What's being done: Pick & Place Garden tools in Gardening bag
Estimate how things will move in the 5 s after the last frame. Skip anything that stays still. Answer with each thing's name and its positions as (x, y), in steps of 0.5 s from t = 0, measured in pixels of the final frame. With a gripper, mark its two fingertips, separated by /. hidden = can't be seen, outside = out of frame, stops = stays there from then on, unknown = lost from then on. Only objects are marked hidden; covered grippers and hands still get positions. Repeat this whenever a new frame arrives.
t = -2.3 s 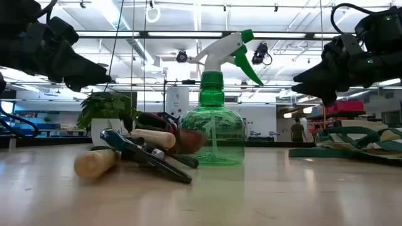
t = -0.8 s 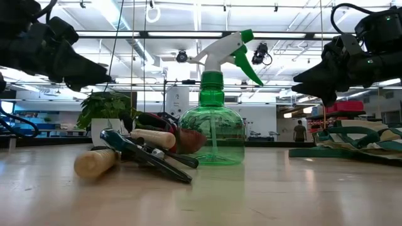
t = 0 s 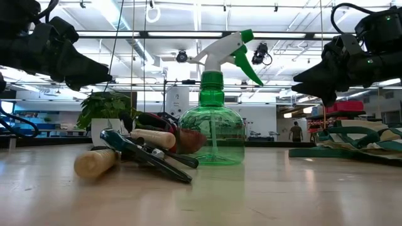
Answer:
robot's right gripper: (293, 80)/(292, 89) (292, 65)/(289, 76) (282, 44)/(280, 54) (294, 52)/(294, 64) (338, 80)/(338, 90) (342, 108)/(347, 110) (343, 122)/(349, 121) (345, 142)/(352, 140) (344, 146)/(351, 144) stops

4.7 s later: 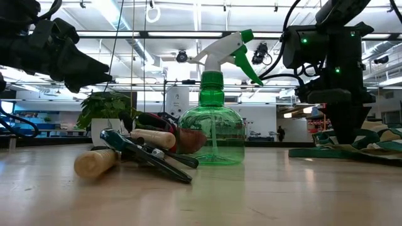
beige and green gardening bag: (369, 143) (369, 143) (367, 143) (366, 143) (332, 130) (298, 117) (258, 104) (219, 85) (206, 68) (203, 65) (199, 48)
robot's left gripper: (111, 79)/(109, 71) (111, 79)/(109, 71) (111, 79)/(109, 71) (111, 79)/(109, 71) (111, 79)/(109, 71) (111, 79)/(109, 71) (111, 79)/(109, 71) (111, 79)/(109, 71) (111, 79)/(109, 71) (111, 79)/(109, 70) (116, 50)/(114, 37)
robot's right gripper: (344, 146)/(351, 144) (349, 145)/(351, 145) (352, 145)/(352, 145) (343, 142)/(343, 142) (308, 116)/(308, 116) (279, 90)/(279, 90) (247, 61)/(247, 61) (223, 45)/(223, 45) (211, 31)/(211, 31) (206, 34)/(206, 34) (201, 19)/(201, 19)

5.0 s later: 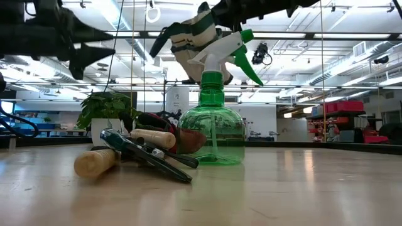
beige and green gardening bag: (199, 48) (193, 34) (195, 34) (194, 35) (194, 36) (195, 36) (193, 41) (192, 51) (194, 61) (196, 68) (197, 72)
robot's left gripper: (116, 50)/(114, 37) (116, 43)/(113, 28) (126, 39)/(125, 24) (143, 43)/(144, 28) (153, 42)/(154, 27) (158, 42)/(158, 29) (158, 35)/(158, 34) (158, 35)/(158, 35) (158, 36)/(158, 35) (158, 37)/(158, 36) (158, 39)/(158, 38)
robot's right gripper: (201, 19)/(201, 19) (198, 1)/(198, 1) (198, 1)/(198, 1) (198, 1)/(198, 1) (198, 2)/(198, 2) (198, 3)/(198, 3) (199, 9)/(199, 9) (203, 19)/(203, 20) (220, 38)/(220, 38) (229, 51)/(229, 51) (239, 63)/(239, 63)

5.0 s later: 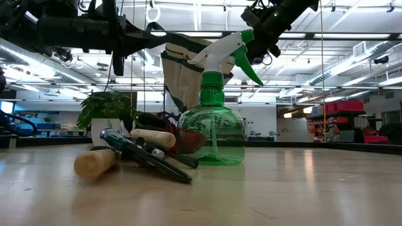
beige and green gardening bag: (197, 73) (200, 78) (201, 86) (199, 92) (197, 100) (198, 102) (199, 110) (201, 117) (202, 117) stops
robot's left gripper: (158, 39)/(158, 38) (158, 42)/(158, 41) (158, 55)/(158, 54) (157, 64)/(157, 64) (155, 71)/(155, 71) (159, 68)/(160, 68) (154, 81)/(154, 80) (158, 95)/(158, 94) stops
robot's right gripper: (240, 64)/(240, 64) (247, 70)/(248, 70) (245, 68)/(245, 68) (244, 69)/(244, 69) (242, 82)/(242, 82) (241, 82)/(242, 82) (241, 85)/(242, 85) (239, 96)/(239, 96) (238, 96)/(238, 96) (236, 103)/(236, 103) (235, 103)/(235, 103)

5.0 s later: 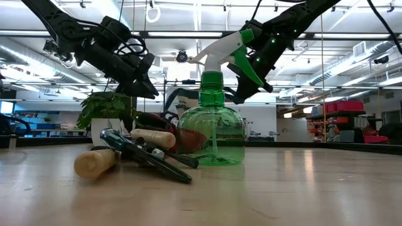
robot's left gripper: (155, 97)/(158, 94) (168, 75)/(170, 71) (191, 74)/(193, 69) (208, 86)/(211, 82) (204, 91)/(207, 88) (204, 91)/(207, 88) (204, 92)/(207, 89) (203, 93)/(207, 89) (203, 86)/(206, 83) stops

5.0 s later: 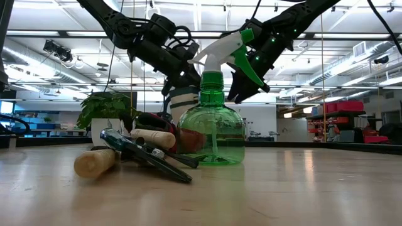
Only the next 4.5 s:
robot's left gripper: (202, 88)/(205, 85) (202, 87)/(205, 83) (201, 73)/(204, 69) (192, 68)/(193, 64) stops
robot's right gripper: (228, 100)/(235, 103) (225, 97)/(232, 101) (225, 97)/(231, 101) (221, 93)/(226, 98) (219, 48)/(219, 62) (241, 30)/(238, 49) (252, 19)/(250, 38) (263, 5)/(261, 26) (271, 26)/(270, 46) (262, 38)/(263, 57)

